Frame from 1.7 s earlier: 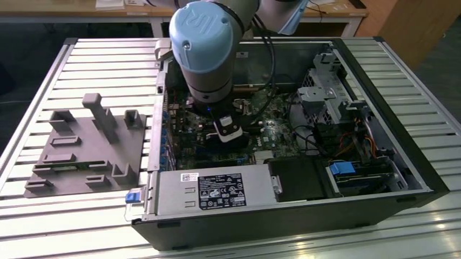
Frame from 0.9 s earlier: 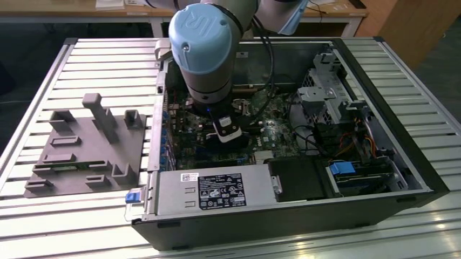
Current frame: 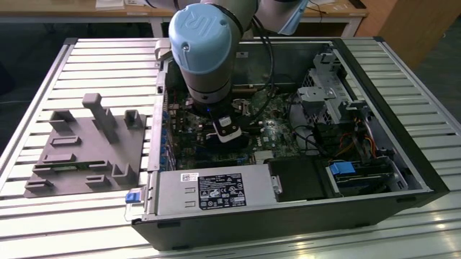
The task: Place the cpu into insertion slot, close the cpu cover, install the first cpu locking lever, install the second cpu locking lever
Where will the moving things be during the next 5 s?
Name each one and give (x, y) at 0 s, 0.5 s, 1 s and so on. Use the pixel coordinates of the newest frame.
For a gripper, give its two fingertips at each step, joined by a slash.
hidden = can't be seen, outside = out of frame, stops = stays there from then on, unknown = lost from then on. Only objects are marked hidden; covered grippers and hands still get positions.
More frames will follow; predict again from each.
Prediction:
gripper: (217, 123)/(217, 123) (217, 123)/(217, 123) (218, 122)/(217, 122) (218, 120)/(217, 120) (218, 118)/(218, 118) (218, 118)/(218, 118) (221, 119)/(221, 119) (226, 119)/(226, 119) (231, 119)/(231, 119) (235, 120)/(235, 120) (236, 118)/(235, 118)

